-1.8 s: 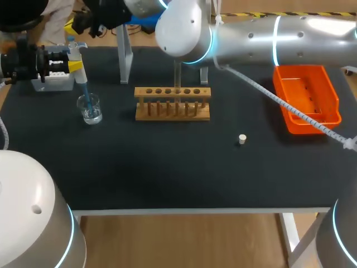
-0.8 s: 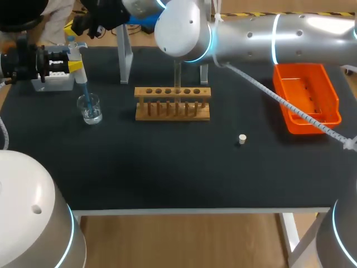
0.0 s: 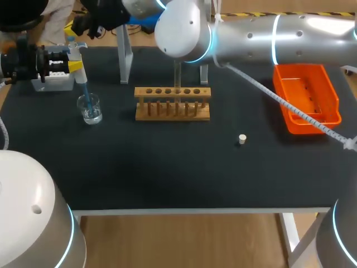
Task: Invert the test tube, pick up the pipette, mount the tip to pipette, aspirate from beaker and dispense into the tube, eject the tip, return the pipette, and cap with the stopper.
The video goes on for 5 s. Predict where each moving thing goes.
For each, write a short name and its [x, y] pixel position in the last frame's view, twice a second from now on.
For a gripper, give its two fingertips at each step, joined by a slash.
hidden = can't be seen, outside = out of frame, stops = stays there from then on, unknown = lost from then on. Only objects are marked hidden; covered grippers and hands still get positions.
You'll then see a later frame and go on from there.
robot's right gripper: [65, 33]/[65, 33] [66, 37]/[66, 37] [67, 40]/[67, 40] [68, 43]/[68, 43] [70, 47]/[70, 47] [67, 33]/[67, 33] [91, 17]/[91, 16] [130, 26]/[132, 7] [178, 42]/[176, 18] [185, 40]/[182, 17] [183, 55]/[180, 33]

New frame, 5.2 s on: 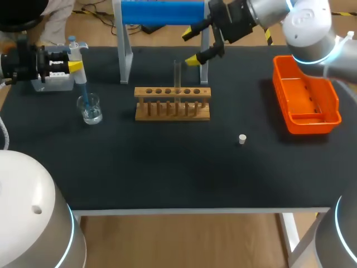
white pipette with blue tip: [79, 70] [79, 70] [79, 70] [79, 70] [79, 70] [79, 70] [79, 70] [79, 70] [80, 69] [80, 63] [79, 56]
robot's left gripper: [81, 57]/[82, 62] [81, 57]/[82, 62] [81, 57]/[82, 62] [81, 57]/[82, 62] [81, 57]/[82, 62] [81, 57]/[82, 62] [81, 57]/[82, 62] [81, 57]/[82, 62] [81, 56]/[82, 61] [82, 51]/[83, 57] [82, 44]/[83, 50]
robot's right gripper: [185, 64]/[181, 42] [184, 76]/[179, 56] [180, 82]/[174, 63] [178, 89]/[172, 69] [176, 90]/[170, 71] stops

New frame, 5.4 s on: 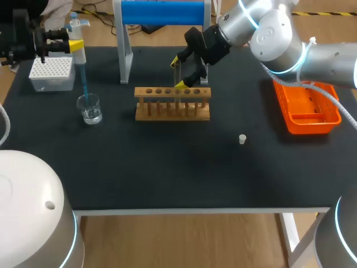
white pipette with blue tip: [79, 51] [105, 31] [131, 11] [143, 5] [143, 5] [152, 2] [168, 0] [176, 0] [175, 2] stops
robot's left gripper: [82, 35]/[83, 41] [97, 10]/[98, 16] outside outside outside outside outside outside outside stops

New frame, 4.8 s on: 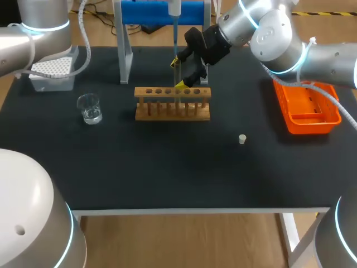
robot's right gripper: [175, 88]/[171, 69] [177, 87]/[173, 68] [182, 92]/[177, 71] stops

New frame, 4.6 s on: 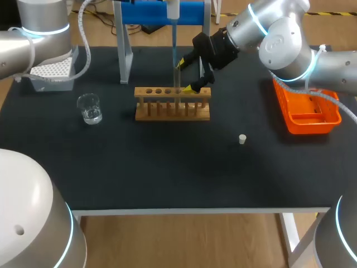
white pipette with blue tip: [173, 7] [176, 6] [178, 7] [176, 10] [174, 12] [173, 15] [175, 18] [174, 22] [175, 25] stops
robot's left gripper: outside outside outside outside outside outside outside/[181, 3] [181, 4]/[180, 8] [180, 6]/[179, 11] stops

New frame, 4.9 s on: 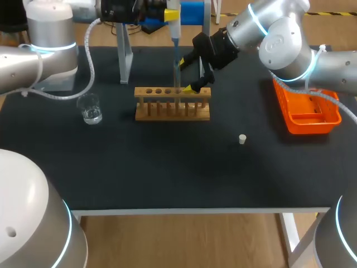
robot's right gripper: [182, 92]/[177, 72] [182, 92]/[177, 72] [183, 90]/[178, 69] [200, 74]/[199, 54] [211, 69]/[211, 49] [214, 44]/[216, 26] [218, 36]/[221, 18] [210, 18]/[214, 1] outside outside outside

